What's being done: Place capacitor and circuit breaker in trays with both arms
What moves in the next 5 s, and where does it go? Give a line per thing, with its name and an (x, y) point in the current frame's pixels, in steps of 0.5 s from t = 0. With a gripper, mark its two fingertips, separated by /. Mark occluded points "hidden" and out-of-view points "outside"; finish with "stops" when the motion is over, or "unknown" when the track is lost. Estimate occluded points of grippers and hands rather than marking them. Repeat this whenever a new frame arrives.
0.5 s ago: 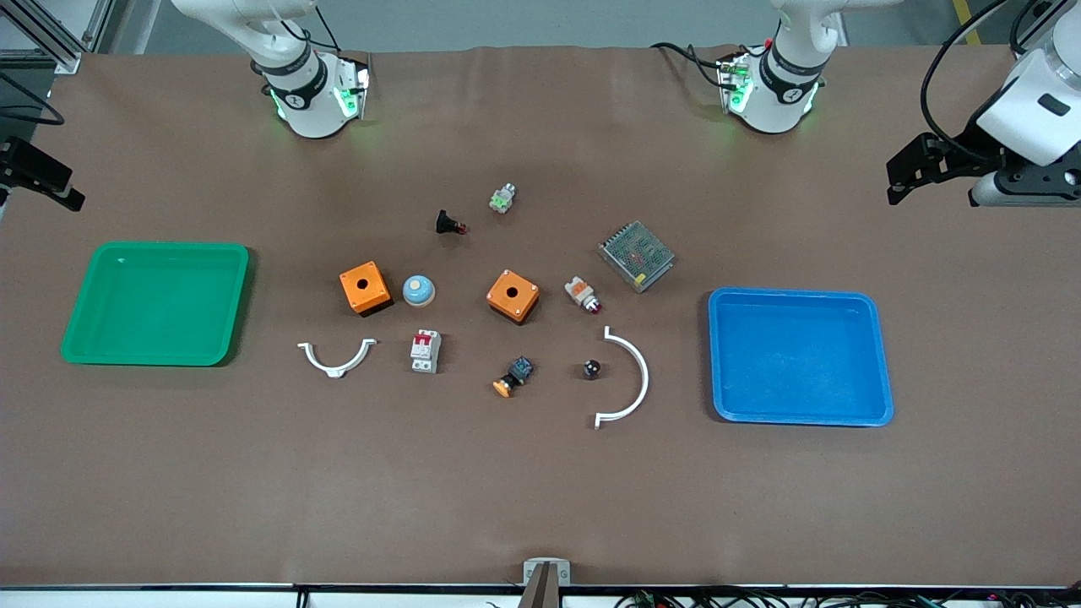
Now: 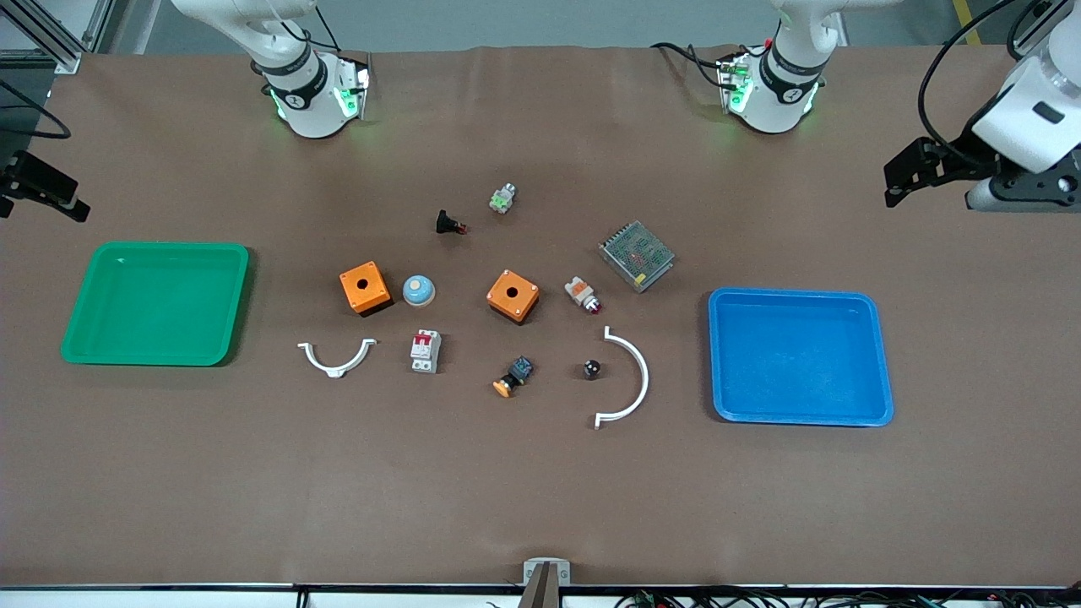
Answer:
white and red circuit breaker: (426, 351) (426, 351) (426, 351) (426, 351) (426, 351) (426, 351) (426, 351) (426, 351) (420, 349) (336, 320) (142, 288)
small black capacitor: (591, 368) (591, 368) (591, 368) hidden hidden hidden hidden hidden hidden hidden (795, 353)
robot's left gripper: (890, 202)/(964, 204) (790, 285)/(853, 291) (652, 336)/(707, 335) (587, 364)/(629, 361) (583, 366)/(614, 364) (575, 365)/(604, 362) (580, 373)/(604, 371) (580, 373)/(596, 372) (646, 395)/(665, 393) (776, 380)/(795, 378) (798, 361)/(816, 360)
robot's right gripper: (12, 211)/(84, 215) (1, 227)/(74, 232) (55, 250)/(123, 252) (155, 283)/(220, 278) (336, 307)/(391, 306) (390, 330)/(438, 330) (400, 343)/(446, 344) (402, 350)/(442, 351) (412, 353)/(431, 354) (319, 317)/(342, 318) (114, 288)/(137, 288)

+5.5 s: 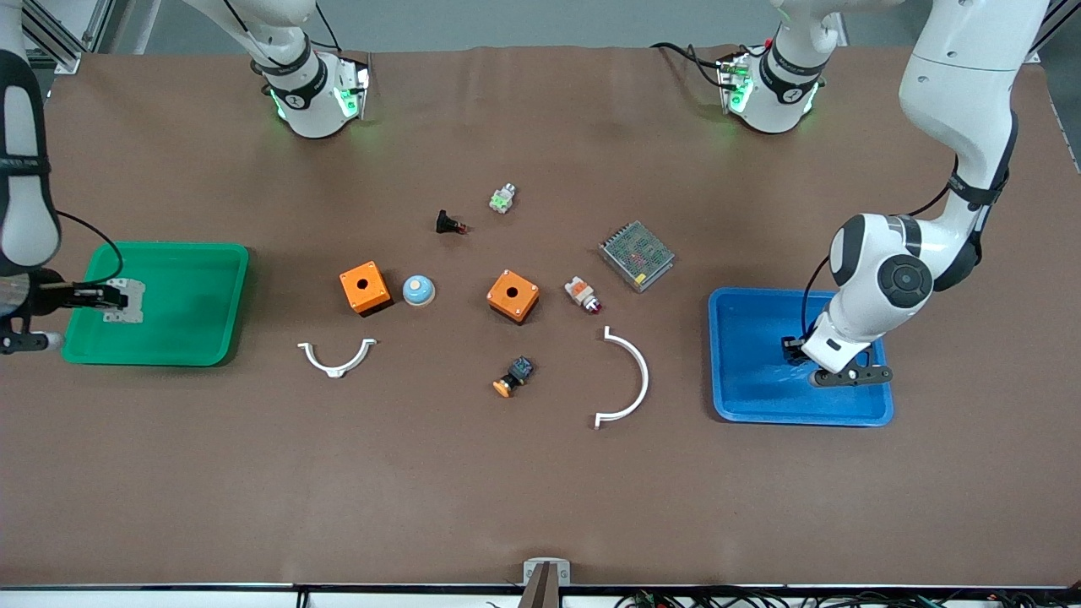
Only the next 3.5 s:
white and red circuit breaker: (123, 301) (150, 312) (158, 316) stops
robot's left gripper: (792, 360)/(814, 359) (821, 385)/(873, 380) (903, 347)/(971, 338) (930, 251)/(1004, 248) (923, 196)/(997, 194) (902, 190)/(976, 191) stops
robot's right gripper: (102, 302)/(122, 301) (135, 315)/(154, 315) (130, 315)/(160, 314) (140, 316)/(187, 319) (145, 264)/(200, 269) (68, 226)/(132, 232) (15, 225)/(86, 232) (11, 226)/(82, 234)

